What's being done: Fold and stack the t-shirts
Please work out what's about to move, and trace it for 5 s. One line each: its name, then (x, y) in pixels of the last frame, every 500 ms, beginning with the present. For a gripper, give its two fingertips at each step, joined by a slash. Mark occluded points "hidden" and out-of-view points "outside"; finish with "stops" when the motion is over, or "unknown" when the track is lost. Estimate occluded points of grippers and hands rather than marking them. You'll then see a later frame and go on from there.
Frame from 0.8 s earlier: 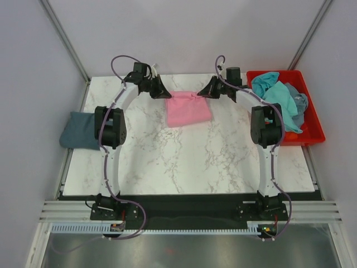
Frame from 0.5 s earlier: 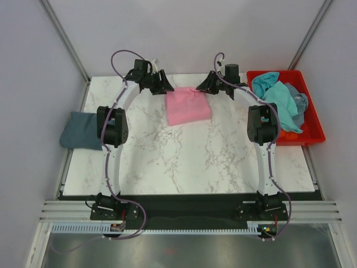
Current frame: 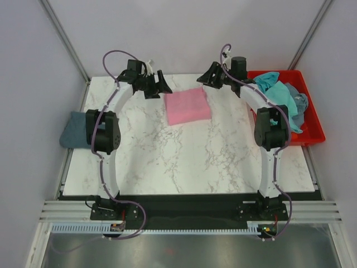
pink folded t-shirt: (187, 107) (187, 107) (187, 107) (187, 107) (169, 113) (137, 127) (112, 130) (101, 130) (94, 131) (92, 132) (89, 132)
robot's left gripper: (160, 97)/(172, 92) (157, 114)/(167, 107) (165, 112)/(172, 105) (177, 112)/(177, 112) (160, 112)/(160, 112) (124, 128)/(124, 128) (101, 127)/(101, 127) (85, 129)/(85, 129) (76, 128)/(76, 128) (76, 130)/(76, 130) (64, 128)/(79, 130)
robot's right gripper: (197, 81)/(203, 84) (197, 106)/(202, 111) (196, 106)/(201, 110) (196, 106)/(201, 110) (205, 92)/(212, 96) (214, 94)/(222, 98) (216, 96)/(224, 99) (215, 98)/(223, 101) stops

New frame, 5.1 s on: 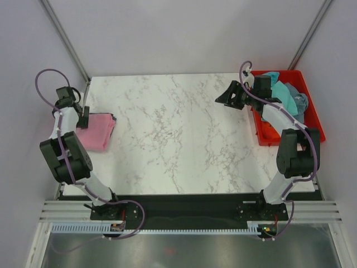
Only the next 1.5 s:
robot's left gripper: (63, 126)/(81, 127) (100, 95)/(120, 100) (132, 102)/(147, 101) (139, 102)/(155, 104)
robot's right gripper: (216, 101)/(224, 104) (219, 99)/(229, 102) (261, 92)/(278, 97) (266, 94)/(284, 99)

